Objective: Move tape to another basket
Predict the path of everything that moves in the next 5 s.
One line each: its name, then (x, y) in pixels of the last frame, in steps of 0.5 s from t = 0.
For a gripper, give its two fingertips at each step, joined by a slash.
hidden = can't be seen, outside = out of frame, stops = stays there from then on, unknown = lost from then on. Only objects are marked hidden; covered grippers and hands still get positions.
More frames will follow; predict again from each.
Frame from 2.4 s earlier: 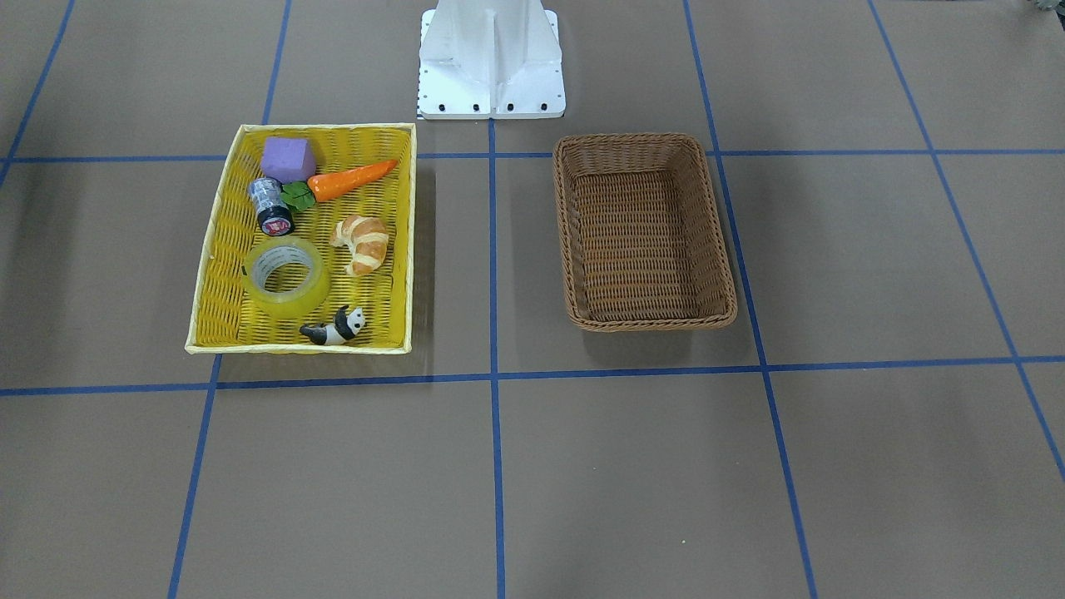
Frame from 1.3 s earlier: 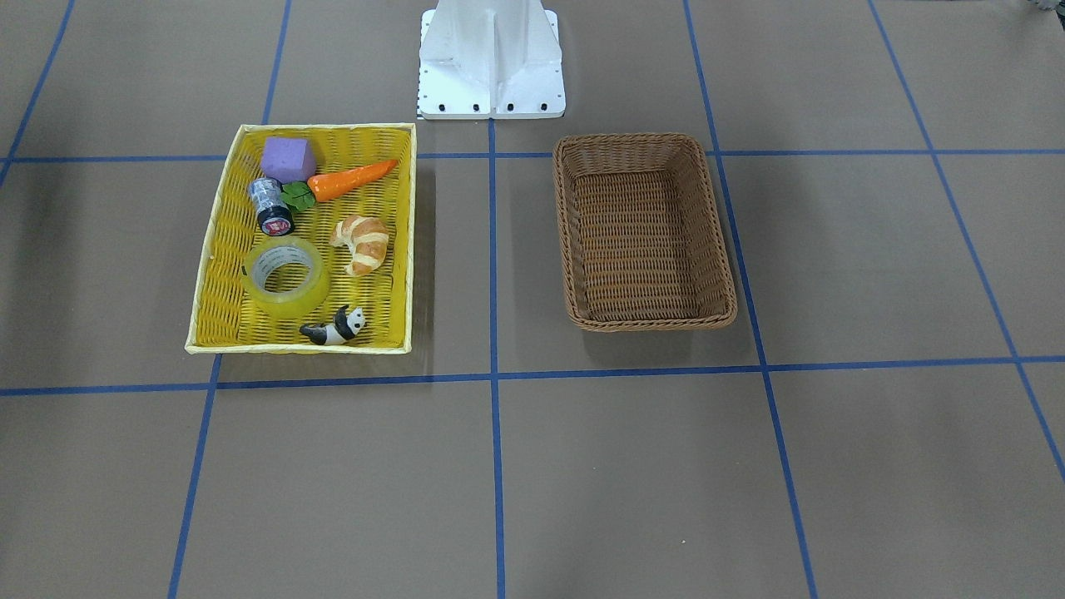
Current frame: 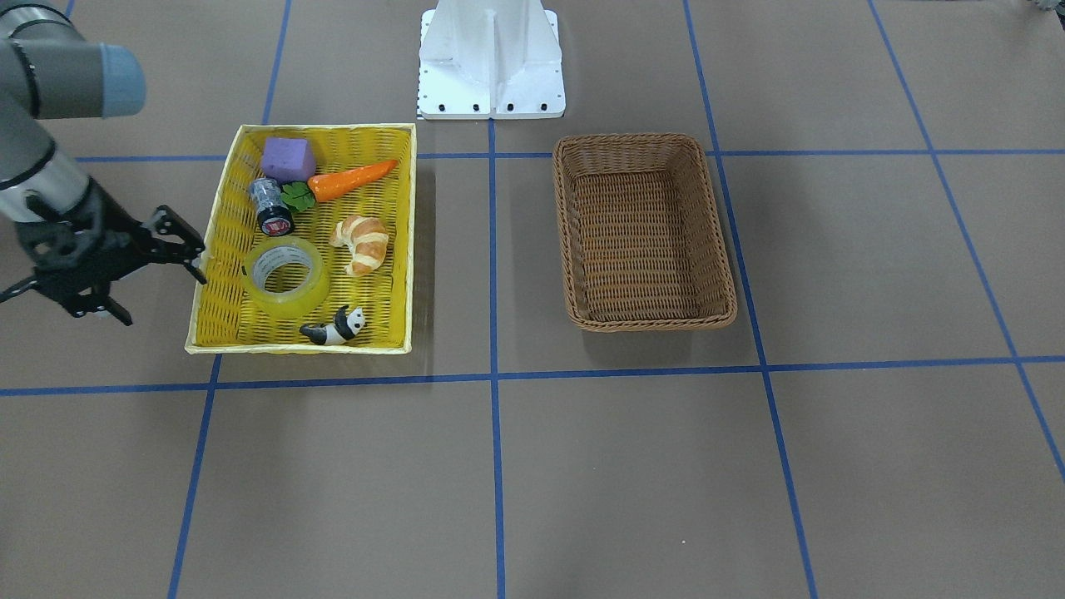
yellow tape roll: (286, 276) (286, 276) (279, 278) (267, 281) (255, 285) (230, 298) (308, 293) (395, 272) (479, 245) (508, 223) (536, 202)
robot's left gripper: outside outside outside outside outside outside outside/(1048, 237) (905, 269)/(853, 223) (707, 235)/(665, 181) (609, 211)/(569, 155) (592, 207)/(553, 152)
robot's right gripper: (192, 285)/(120, 323) (269, 277)/(210, 308) (277, 280)/(230, 308) (277, 284)/(254, 299) (230, 307)/(216, 315) (194, 322)/(176, 330) (273, 317)/(255, 323) (361, 300)/(344, 306) (465, 261)/(448, 269) (500, 237)/(484, 246) (517, 225)/(501, 234)

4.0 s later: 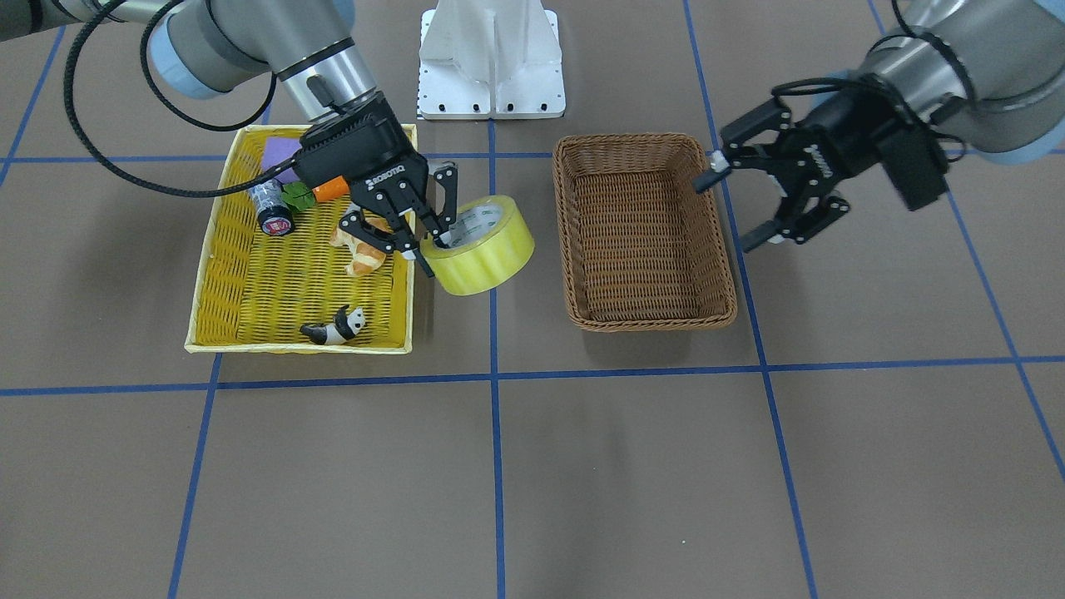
yellow tape roll: (479, 245) (508, 223) (536, 202) (547, 196) (551, 196) (576, 204) (609, 215) (620, 226) (631, 238) (637, 245) (644, 252)
robot's left gripper: (707, 235)/(665, 181) (609, 211)/(569, 155) (592, 207)/(553, 152) (570, 194)/(546, 161) (576, 199)/(552, 165) (604, 209)/(583, 183) (626, 211)/(613, 199) (638, 225)/(624, 216) (647, 233)/(634, 224) (647, 250)/(631, 240) (657, 252)/(634, 236)
robot's right gripper: (465, 261)/(448, 269) (500, 237)/(484, 246) (517, 225)/(501, 234) (525, 217)/(508, 227) (524, 153)/(462, 199) (409, 220)/(337, 258) (221, 320)/(138, 346) outside outside outside outside

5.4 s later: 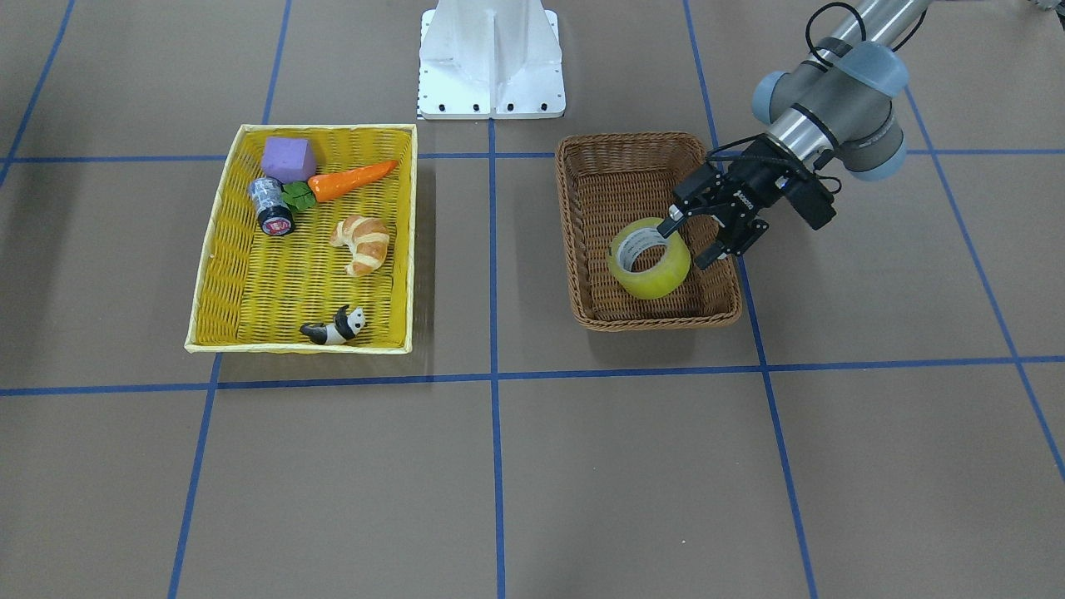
robot's left gripper: (692, 259)/(659, 230) (762, 282)/(723, 251) (926, 312)/(867, 289) outside outside outside outside outside outside outside outside

